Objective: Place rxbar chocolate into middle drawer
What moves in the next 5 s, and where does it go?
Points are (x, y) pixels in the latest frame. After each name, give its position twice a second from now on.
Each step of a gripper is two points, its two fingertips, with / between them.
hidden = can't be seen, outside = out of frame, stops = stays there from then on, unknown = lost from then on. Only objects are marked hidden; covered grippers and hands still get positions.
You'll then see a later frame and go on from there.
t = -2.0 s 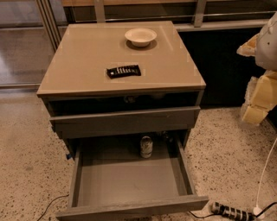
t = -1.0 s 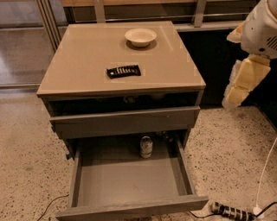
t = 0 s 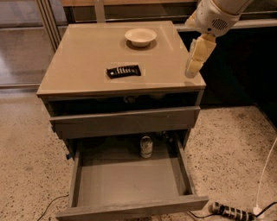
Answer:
robot gripper with yellow fingers: (189, 76)/(185, 25) (184, 74)/(181, 25) (176, 69)/(174, 25) (167, 68)/(166, 26) (158, 67)/(158, 28) (153, 69)/(151, 32) (148, 71)/(146, 35) (145, 71)/(141, 36) (141, 72)/(137, 37) (137, 74)/(133, 39) (135, 78)/(129, 45)

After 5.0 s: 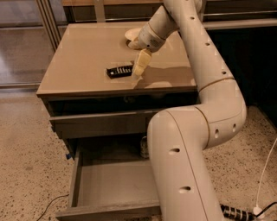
black rxbar chocolate bar: (124, 72) (124, 72) (124, 72) (124, 72) (124, 72) (123, 73) (122, 73) (122, 72) (122, 72) (124, 63) (125, 53)
robot gripper with yellow fingers: (135, 78)/(129, 45) (131, 79)/(126, 47) (131, 81)/(128, 49) (130, 82)/(129, 54) (127, 82)/(126, 62) (126, 78)/(126, 65) (126, 76)/(126, 65) (125, 76)/(125, 64) (125, 76)/(125, 64) (127, 66)/(127, 54) (129, 57)/(128, 44)

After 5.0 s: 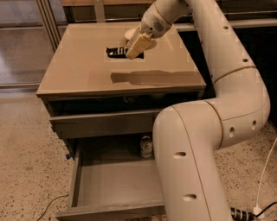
black rxbar chocolate bar: (125, 53) (135, 36) (152, 16) (166, 7) (164, 22) (160, 41) (152, 66) (149, 73) (141, 90) (135, 104) (132, 116)
robot gripper with yellow fingers: (129, 57)/(128, 44) (138, 41)/(138, 28) (155, 24)/(156, 10) (169, 18)/(170, 3) (168, 33)/(169, 14) (164, 51)/(165, 29) (155, 76)/(157, 55) (151, 84)/(152, 62) (141, 100)/(143, 80) (134, 114)/(136, 96) (132, 124)/(132, 106)

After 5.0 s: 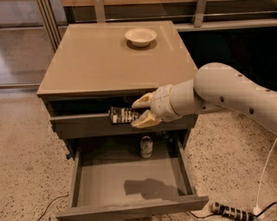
black rxbar chocolate bar: (132, 116) (127, 146) (125, 174) (125, 189) (126, 189) (125, 186) (124, 179) (125, 182) (127, 186) stops
robot gripper with yellow fingers: (132, 124)/(132, 106) (128, 156)/(129, 136) (128, 186)/(127, 162) (127, 200)/(128, 177) (129, 200)/(129, 177) (128, 196)/(127, 175) (127, 187)/(126, 169) (127, 191)/(127, 172) (128, 194)/(129, 176) stops

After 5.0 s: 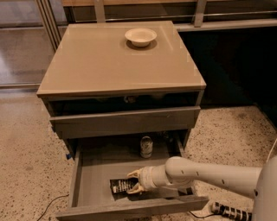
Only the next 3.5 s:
robot gripper with yellow fingers: (127, 192)/(127, 176) (128, 190)/(127, 174) (130, 191)/(129, 175) (131, 193)/(130, 177) (131, 193)/(130, 177) (131, 193)/(131, 176) (132, 193)/(131, 171) (138, 200)/(132, 162)

